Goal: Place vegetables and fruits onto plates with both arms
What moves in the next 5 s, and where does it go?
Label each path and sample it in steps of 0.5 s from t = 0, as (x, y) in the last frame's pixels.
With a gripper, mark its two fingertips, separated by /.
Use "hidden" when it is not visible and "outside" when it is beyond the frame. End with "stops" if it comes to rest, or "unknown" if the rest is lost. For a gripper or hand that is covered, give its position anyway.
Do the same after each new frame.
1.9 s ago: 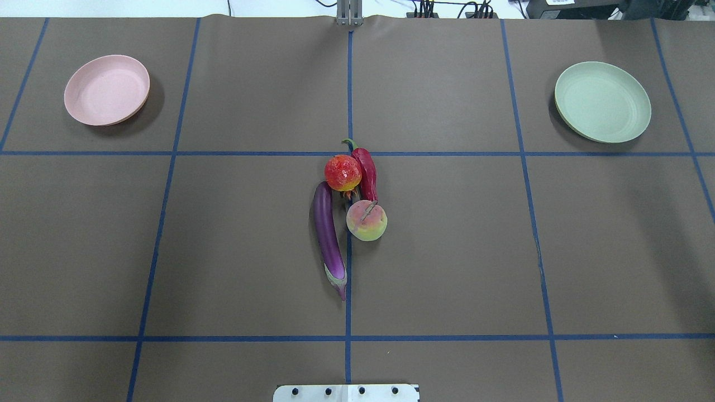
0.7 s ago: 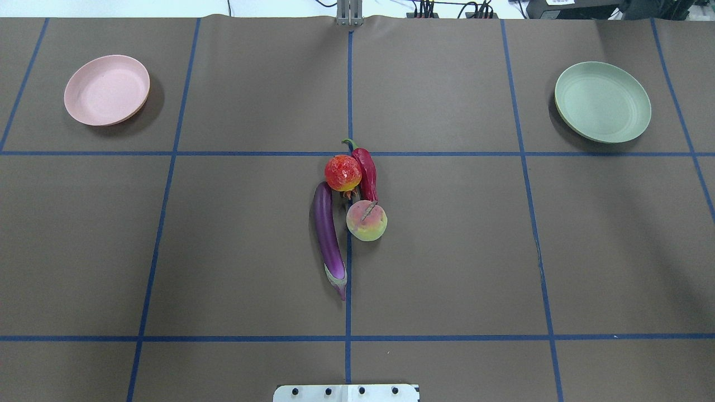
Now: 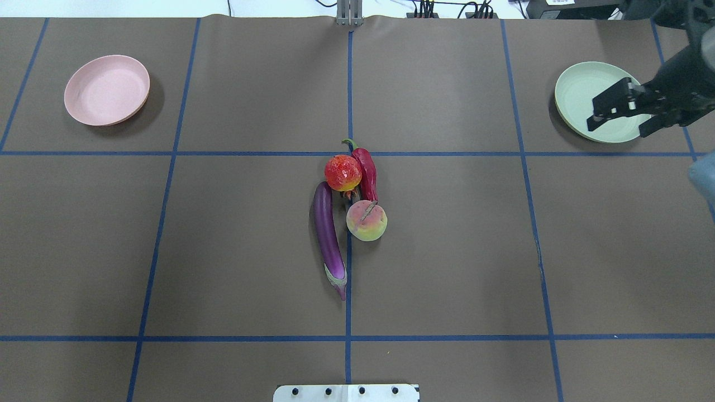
pink-green peach: (366, 220) (366, 220) (366, 220) (366, 220) (371, 210) (378, 195) (386, 180) (455, 122) (539, 72) (598, 75) (623, 93)
robot's right gripper: (584, 130)/(633, 135) (470, 167)/(518, 178) (396, 193)/(441, 206) (359, 200)/(399, 213) (350, 212)/(390, 224) (347, 219)/(386, 230) (358, 188)/(398, 199) (428, 118)/(471, 123) (518, 74)/(558, 72) (582, 76)/(615, 73) (609, 102)/(640, 98)

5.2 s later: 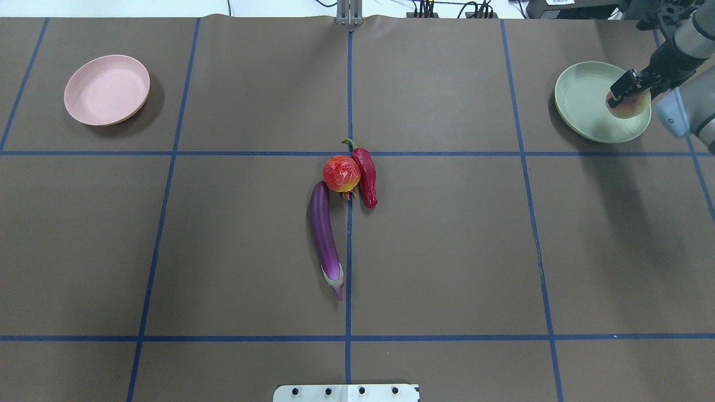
pink-green peach: (628, 100) (611, 103) (624, 102) (633, 105) stops
red pomegranate: (342, 174) (342, 174) (342, 174) (342, 174) (342, 174) (342, 174) (342, 174) (342, 174) (342, 174) (344, 151) (350, 104)
robot's right gripper: (610, 106)/(641, 101) (597, 90)/(632, 86) (546, 76)/(585, 80) (431, 102)/(473, 112) (338, 132)/(380, 146) (309, 158)/(349, 170) (320, 164)/(359, 170) (320, 170)/(360, 173) (318, 178)/(355, 181) (315, 166)/(346, 168) (334, 109)/(368, 113)

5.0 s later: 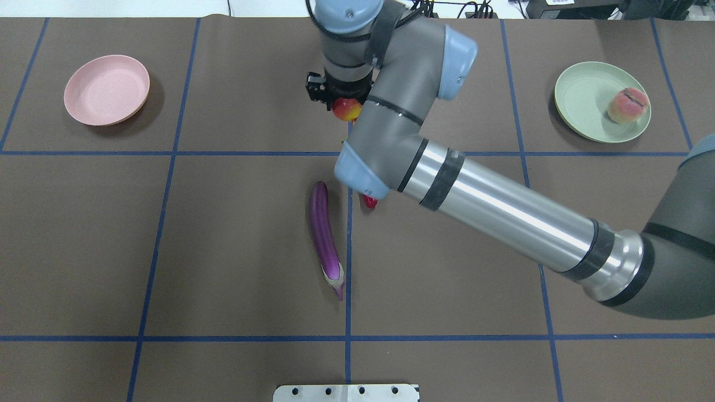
red pomegranate: (349, 105) (452, 56) (552, 68) (578, 86) (591, 95) (597, 99) stops
robot's left gripper: outside outside outside outside outside outside (21, 144)/(60, 149) (147, 174)/(189, 173) (244, 193)/(286, 188) (286, 215)/(326, 208) (300, 228)/(340, 222)
robot's right gripper: (333, 110)/(367, 114) (435, 61)/(468, 59) (544, 78)/(572, 70) (588, 104)/(613, 95) (565, 88)/(600, 82) (540, 83)/(579, 82) (595, 113)/(636, 110) outside outside stops

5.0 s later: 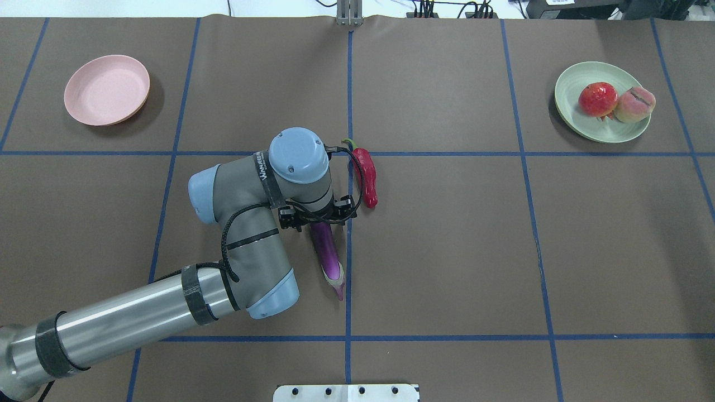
purple eggplant: (325, 238) (325, 230) (292, 187) (206, 134) (130, 105) (98, 100) (92, 103) (88, 103) stops
robot's left gripper: (300, 228)/(340, 222) (314, 217)/(331, 215) (290, 174)/(307, 174) (208, 116)/(225, 120) (124, 84)/(138, 90) (85, 84)/(108, 94) (88, 64)/(125, 76) (167, 82)/(206, 85) (276, 133)/(315, 127) (337, 163)/(376, 153) (348, 171)/(385, 163)

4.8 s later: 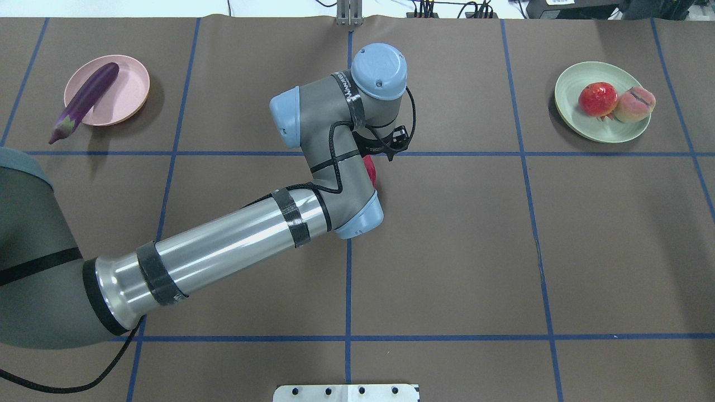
red chili pepper: (364, 174) (364, 174) (364, 172) (361, 157) (341, 127) hidden hidden (127, 90) stops
robot's left gripper: (348, 169)/(386, 160) (346, 174)/(381, 168) (350, 178)/(382, 173) (359, 176)/(375, 173) (340, 137)/(353, 136) (246, 87)/(260, 90) (146, 71)/(158, 76) (92, 75)/(117, 87) (78, 59)/(116, 78) (23, 70)/(62, 83) outside

